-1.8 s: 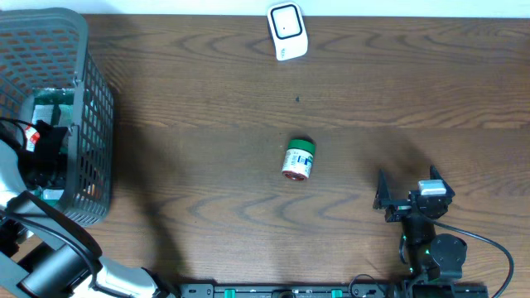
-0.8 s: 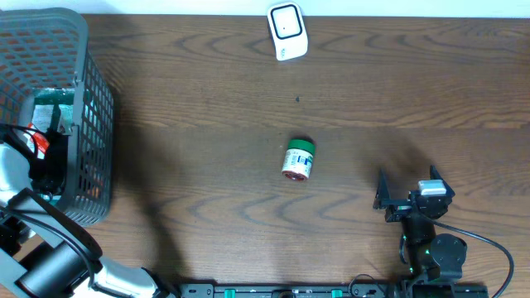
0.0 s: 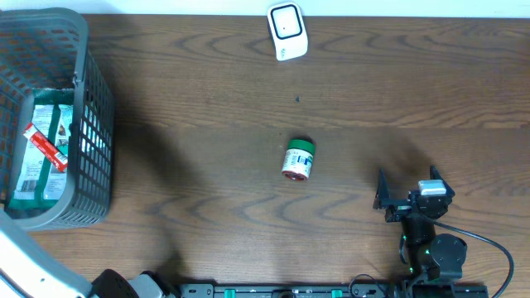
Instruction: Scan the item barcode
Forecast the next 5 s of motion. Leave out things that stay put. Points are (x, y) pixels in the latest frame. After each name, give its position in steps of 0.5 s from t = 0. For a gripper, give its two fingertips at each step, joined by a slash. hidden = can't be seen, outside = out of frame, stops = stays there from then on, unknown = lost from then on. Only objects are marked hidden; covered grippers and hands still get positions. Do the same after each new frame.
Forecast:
orange and white twin pack: hidden (46, 51) (177, 88) (208, 107) (239, 127) (259, 134) (261, 142) stops
robot's left gripper: outside (29, 64)/(53, 65) (166, 90)/(183, 92) (208, 106)/(221, 107) (232, 125)/(245, 126) (252, 133)/(264, 135) (252, 143)/(270, 147) (244, 144)/(276, 151) (221, 104)/(259, 113) (94, 75)/(144, 68) outside/(53, 80)

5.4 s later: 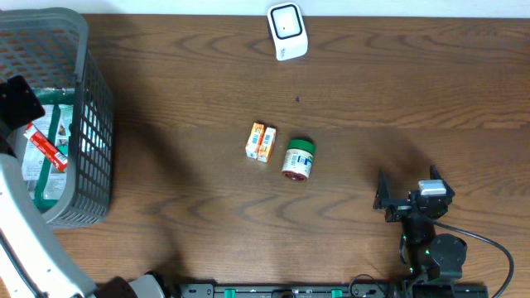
red stick sachet: (46, 147) (46, 147) (46, 147) (46, 147) (46, 147) (46, 147) (46, 147) (48, 145) (54, 143) stops
robot's left gripper: outside/(19, 98) outside/(25, 106) outside/(25, 106) outside/(25, 106) outside/(33, 94) outside/(42, 75) (34, 120)/(62, 103) (59, 128)/(81, 113) (72, 121)/(86, 110) (82, 126)/(89, 119) (42, 99)/(43, 98)

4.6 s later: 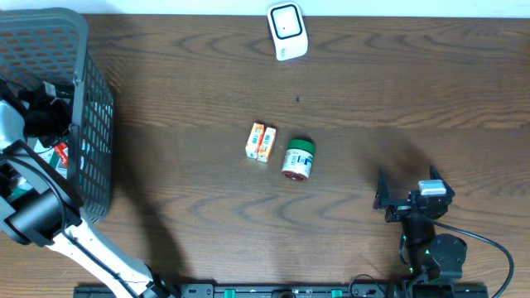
light teal wipes packet: hidden (13, 76) (77, 82) (196, 128) (205, 139) stops
robot's left gripper: (85, 125)/(87, 122) (1, 76)/(2, 75) (79, 82)/(81, 81) (195, 121)/(197, 121) (201, 129)/(207, 127) (113, 61)/(149, 47) outside outside/(31, 134) (25, 163)/(57, 142) (48, 155)/(63, 143) (53, 147)/(69, 132)

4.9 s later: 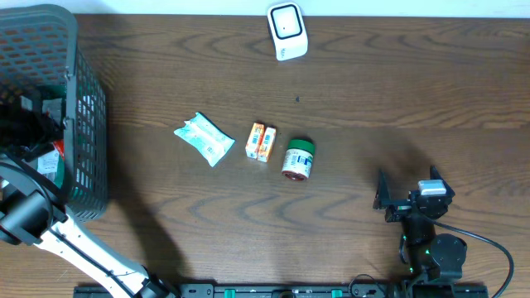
green 3M gloves package: (55, 142) (56, 142) (57, 143) (42, 130) (24, 114) (5, 98) (88, 106) (173, 121) (190, 139) (201, 148) (205, 150)
red stick sachet: (56, 141) (57, 140) (57, 139) hidden hidden hidden hidden (167, 115) (184, 134) (193, 146) (195, 151)
robot's left gripper: (53, 148)/(69, 134) (29, 143)/(51, 128) (30, 156)/(59, 139) (63, 148)/(76, 136) (70, 139)/(71, 138) outside (91, 88)/(94, 87) (168, 123)/(169, 122) (189, 145)/(190, 145) (179, 153)/(199, 143) (158, 143)/(161, 141)

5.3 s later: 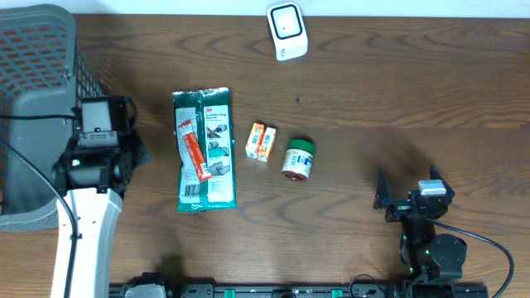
robot's left gripper: (115, 152)/(118, 150) (80, 157)/(84, 155) (102, 157)/(133, 135) stops
robot's right gripper: (381, 170)/(427, 167) (381, 170)/(427, 167) (381, 170)/(427, 167) (381, 170)/(427, 167) (381, 170)/(427, 167) (381, 170)/(427, 167) (381, 170)/(427, 167) (381, 169)/(425, 168) (392, 169)/(437, 170) (418, 142)/(472, 145) (397, 121)/(446, 131)

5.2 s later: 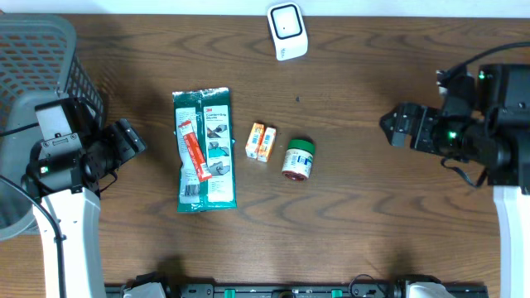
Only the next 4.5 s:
robot's right gripper: (381, 121)/(424, 131) (364, 122)/(401, 138) (336, 136)/(375, 149) (321, 144)/(359, 154) (299, 150)/(337, 159) (293, 145)/(329, 157) (290, 135)/(324, 150) (290, 133)/(323, 150) (291, 136)/(323, 155) (291, 138)/(323, 156)

